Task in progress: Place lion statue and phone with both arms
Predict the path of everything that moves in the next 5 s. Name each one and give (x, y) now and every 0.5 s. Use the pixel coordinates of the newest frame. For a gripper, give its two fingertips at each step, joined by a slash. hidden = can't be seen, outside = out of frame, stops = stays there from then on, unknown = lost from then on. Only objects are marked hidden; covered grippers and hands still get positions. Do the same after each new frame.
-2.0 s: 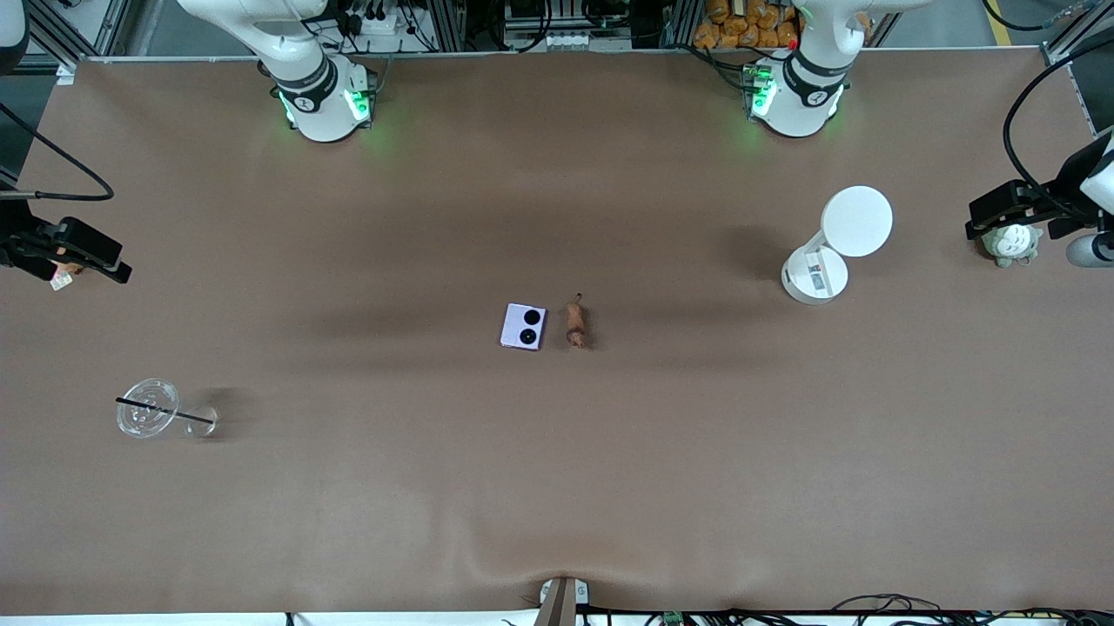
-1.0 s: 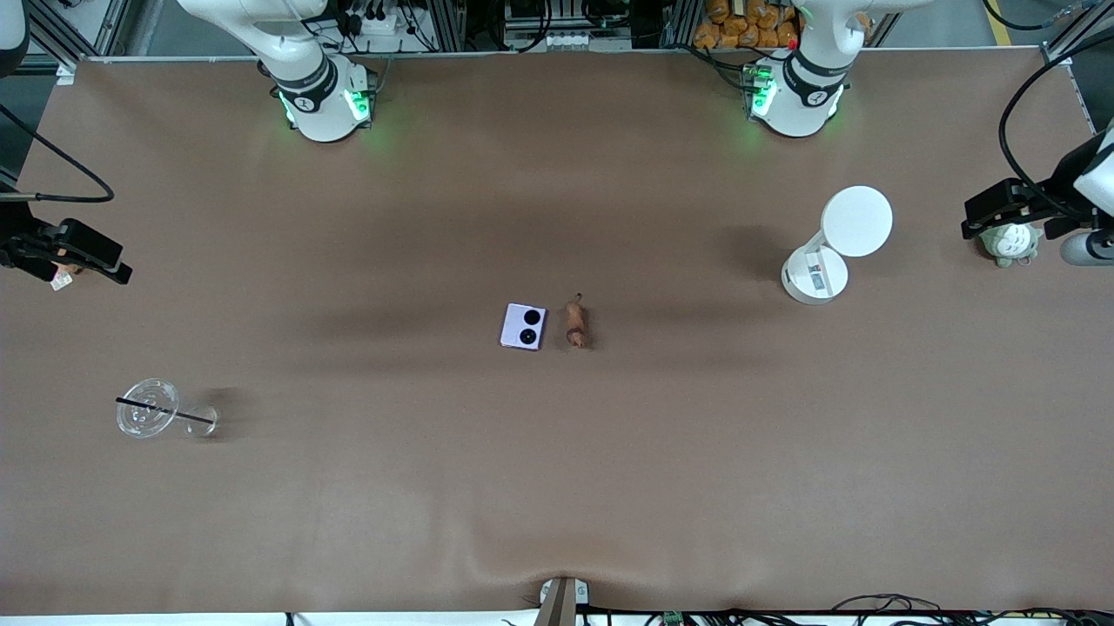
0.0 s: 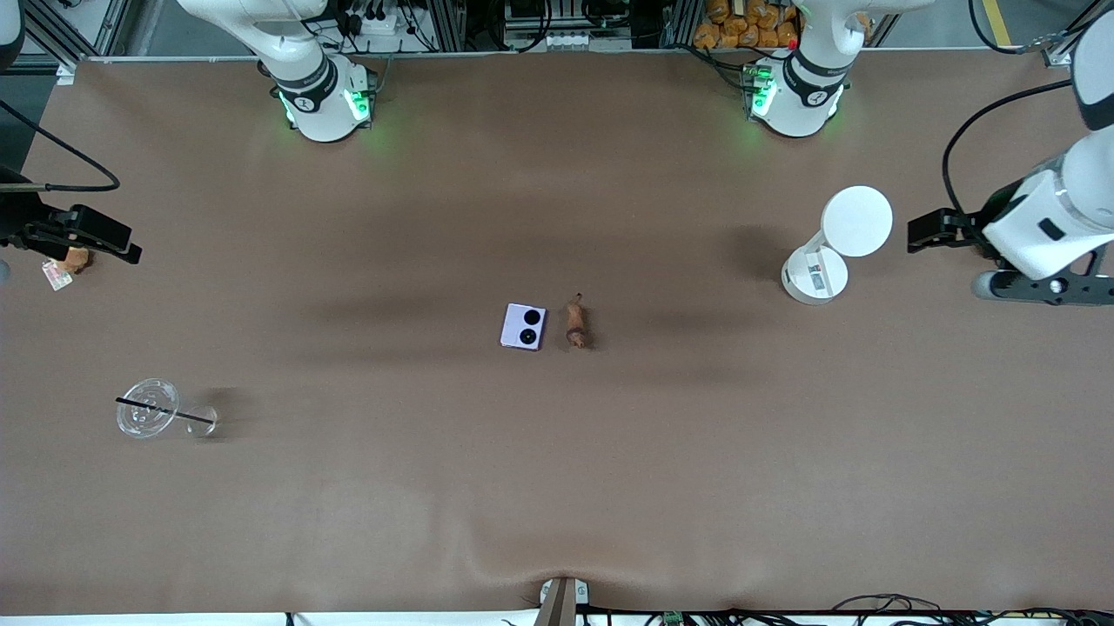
robot's left gripper: (915, 247)/(987, 250) (847, 245)/(915, 256) (775, 257)/(837, 273) (676, 294)/(734, 305) (604, 308)/(658, 313) (569, 327)/(618, 329) (560, 331)/(605, 331) (560, 331)/(595, 330) (571, 335)/(588, 335) (604, 331)/(623, 329) (681, 315)/(701, 313)
robot's right gripper: (70, 254)/(136, 257) (65, 251)/(132, 253) (75, 243)/(142, 245) (74, 240)/(141, 241) (73, 240)/(140, 241) (78, 241)/(145, 242) (88, 247)/(153, 248) (164, 274)/(224, 271) (230, 300)/(287, 296) (287, 318)/(343, 316) (388, 331)/(440, 332)

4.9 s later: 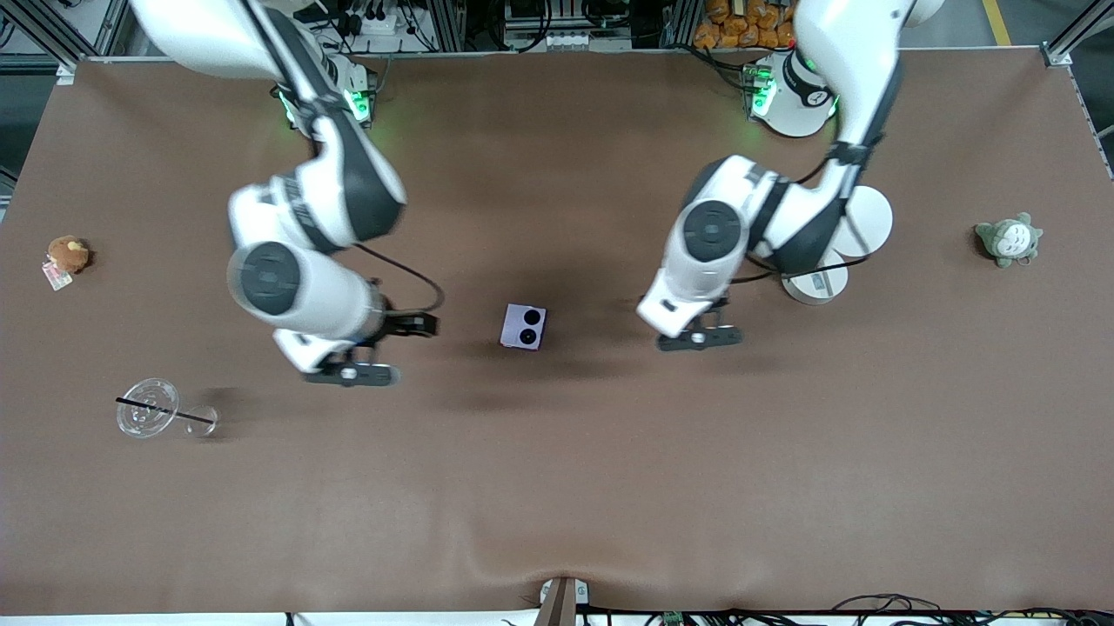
lavender folded flip phone: (524, 327) (524, 327) (524, 327) (524, 327) (515, 336) (473, 364) (334, 436) (261, 447) stops
robot's left gripper: (668, 316)/(687, 313) (727, 308)/(746, 307) (751, 304)/(769, 304) (743, 288)/(761, 289) (742, 286)/(762, 287) (732, 291)/(780, 293) (772, 304)/(828, 302) (899, 313)/(967, 305) (948, 264)/(1018, 254) (992, 222)/(1069, 219) (953, 211)/(1029, 213)
robot's right gripper: (370, 328)/(423, 330) (476, 334)/(522, 337) (495, 335)/(539, 340) (497, 332)/(540, 337) (502, 329)/(542, 334) (465, 362)/(503, 369) (294, 440)/(337, 449) (243, 451)/(282, 457) (235, 453)/(275, 455) stops

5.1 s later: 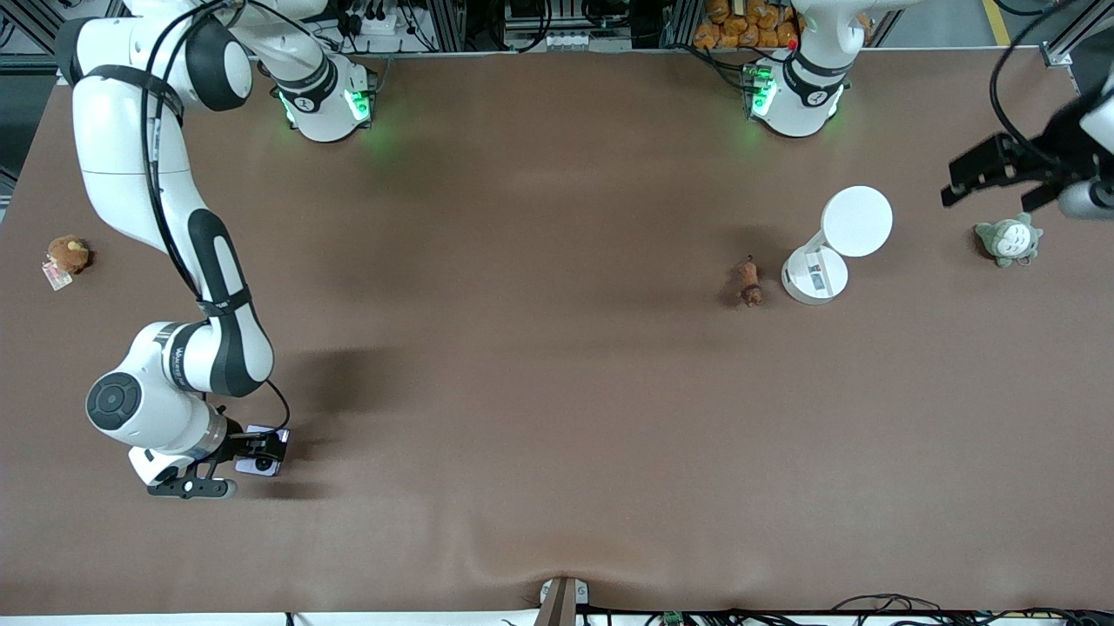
robot's left gripper: (947, 202)/(1024, 205) (962, 185)/(1040, 186) (973, 191)/(1052, 190) (977, 201)/(1054, 198) (975, 217)/(1051, 213) (987, 217)/(1063, 213) (991, 220)/(1066, 215) (981, 223)/(1056, 219) (972, 222)/(1047, 220) stops
robot's right gripper: (232, 455)/(278, 456) (214, 444)/(263, 444) (157, 373)/(212, 372) (93, 281)/(157, 280) (86, 231)/(151, 234) (74, 215)/(140, 218) stops

